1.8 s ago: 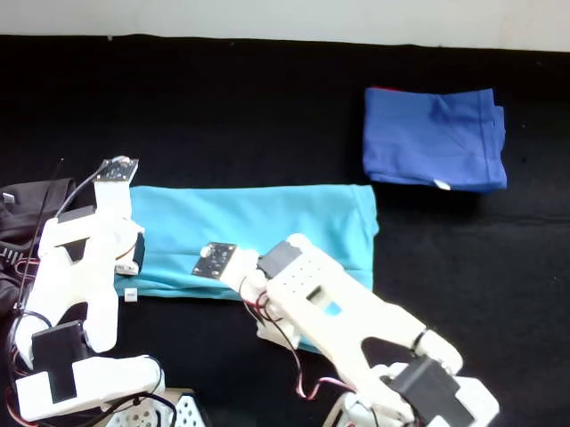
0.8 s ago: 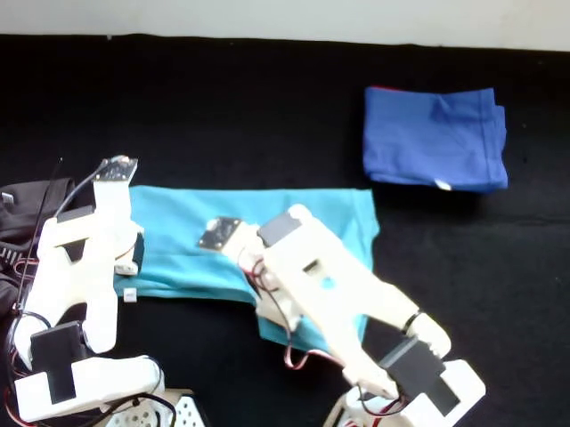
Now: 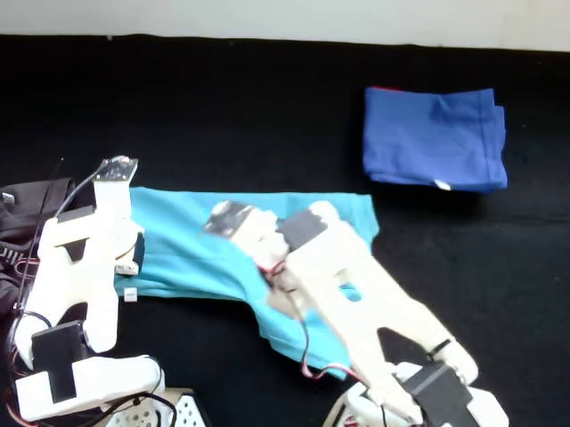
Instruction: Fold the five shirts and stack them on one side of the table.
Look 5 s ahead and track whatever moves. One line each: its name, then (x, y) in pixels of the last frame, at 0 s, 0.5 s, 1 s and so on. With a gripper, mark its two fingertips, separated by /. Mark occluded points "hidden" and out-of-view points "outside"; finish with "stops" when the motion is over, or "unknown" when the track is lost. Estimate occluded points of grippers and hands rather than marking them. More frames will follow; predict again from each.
turquoise shirt: (246, 257) (246, 254) (246, 253) (246, 253) (246, 253) (244, 250) (241, 247) (238, 243) stops
right gripper: (294, 300)/(299, 293) (324, 265)/(332, 261) (327, 276)/(335, 271) (302, 321)/(313, 305) (289, 339)/(298, 325) (296, 311)/(302, 304) (308, 265)/(315, 260) (319, 220)/(327, 216) (310, 222)/(321, 216) (295, 237)/(309, 227) (281, 251)/(298, 238)

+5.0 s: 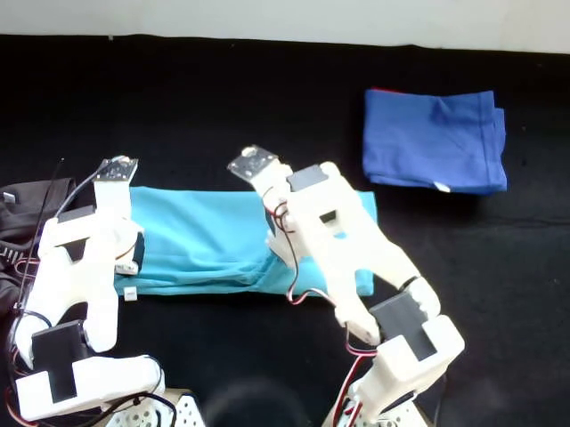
turquoise shirt: (237, 242) (237, 242) (237, 242) (237, 242) (237, 242) (237, 242) (230, 243) (209, 244) (236, 243) (256, 242) (272, 241)
left gripper: (134, 270)/(125, 270) (134, 270)/(125, 270) (134, 270)/(125, 270) (119, 263)/(109, 264) (117, 256)/(94, 261) (123, 255)/(84, 262) (108, 253)/(88, 256) (84, 233)/(75, 236) (174, 212)/(165, 211) (246, 210)/(238, 206) (307, 212)/(300, 206)
right gripper: (281, 251)/(298, 238) (279, 249)/(295, 238) (279, 236)/(293, 226) (314, 230)/(329, 222) (352, 247)/(368, 240) (377, 276)/(392, 270) (395, 295)/(411, 292) (402, 309)/(418, 309) stops

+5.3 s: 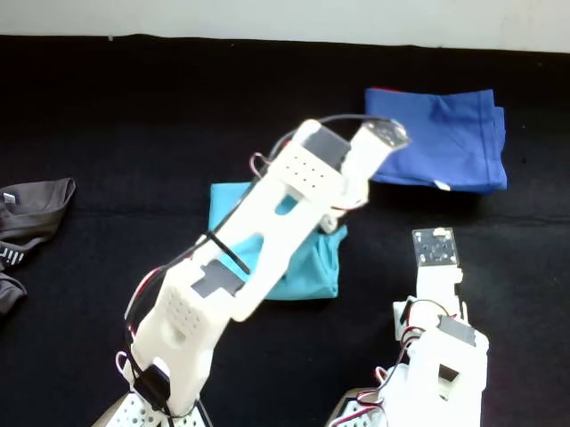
left gripper: (322, 230)/(314, 223) (311, 214)/(294, 205) (294, 244)/(287, 238) (326, 250)/(319, 244) (308, 262)/(301, 255) (322, 280)/(315, 273) (322, 280)/(315, 273) (286, 270)/(279, 263) (227, 252)/(219, 247) (204, 276)/(196, 272) (206, 276)/(198, 272)
right gripper: (403, 312)/(419, 312) (403, 312)/(419, 312) (403, 312)/(419, 312) (403, 312)/(419, 312) (403, 312)/(419, 312) (404, 312)/(420, 312) (424, 308)/(440, 310) (408, 301)/(424, 301) (387, 276)/(402, 272) (325, 270)/(338, 263) (317, 281)/(325, 276)

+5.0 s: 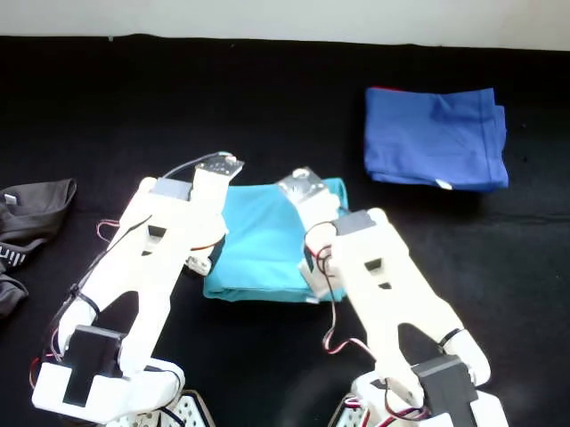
left gripper: (206, 276)/(198, 272) (207, 269)/(199, 265) (213, 269)/(205, 265) (222, 277)/(214, 272) (218, 292)/(210, 287) (217, 255)/(209, 252) (214, 221)/(206, 219) (218, 210)/(210, 207) (213, 193)/(204, 191) (203, 189)/(194, 187) (193, 185)/(184, 183)
right gripper: (317, 281)/(325, 276) (330, 264)/(339, 260) (332, 232)/(340, 228) (330, 204)/(339, 201) (334, 202)/(343, 199) (345, 210)/(354, 207) (339, 270)/(348, 265) (323, 296)/(332, 291) (323, 289)/(333, 283) (324, 279)/(336, 273) (326, 270)/(339, 262)

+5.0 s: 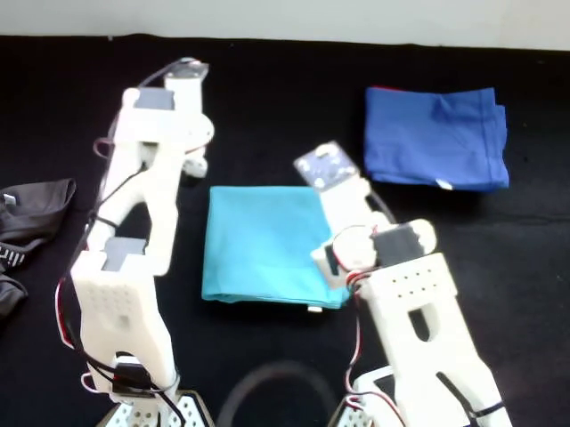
turquoise shirt: (279, 246) (279, 246) (279, 246) (278, 245) (284, 232) (319, 181) (362, 163) (399, 146) (413, 137) (422, 143) (431, 126)
left gripper: (193, 185)/(184, 183) (167, 221)/(158, 220) (143, 255)/(134, 257) (133, 282)/(124, 284) (127, 287)/(118, 288) (126, 288)/(117, 290) (129, 291)/(120, 293) stops
right gripper: (326, 270)/(339, 262) (322, 249)/(350, 244) (317, 233)/(357, 229) (310, 234)/(346, 229) (322, 220)/(333, 218) (349, 160)/(359, 159) (389, 148)/(399, 146) (424, 136)/(433, 134) (436, 131)/(446, 129) (451, 144)/(461, 141) (463, 122)/(472, 120)

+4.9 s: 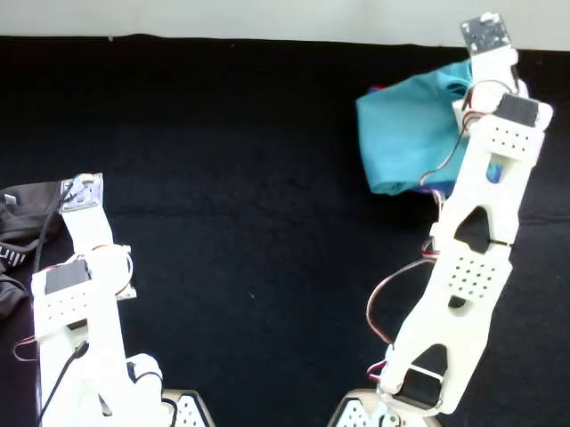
turquoise shirt: (430, 127) (434, 122) (432, 139) (442, 141) (442, 140) (439, 141) (435, 144) (435, 145) (438, 146) stops
left gripper: (130, 291)/(121, 293) (130, 291)/(121, 293) (134, 298)/(125, 300) (133, 297)/(124, 299) (133, 297)/(124, 299) (133, 298)/(125, 300) (135, 302)/(126, 303) (138, 299)/(129, 301) (131, 299)/(121, 302) (96, 287)/(81, 296) (61, 275)/(41, 289)
right gripper: (462, 124)/(472, 121) (464, 117)/(474, 114) (462, 141)/(472, 139) (473, 143)/(487, 141) (468, 135)/(488, 133) (445, 137)/(463, 135) (403, 163)/(415, 157) (435, 122)/(449, 120) (466, 130)/(478, 130) (464, 120)/(477, 120) (463, 110)/(477, 111)

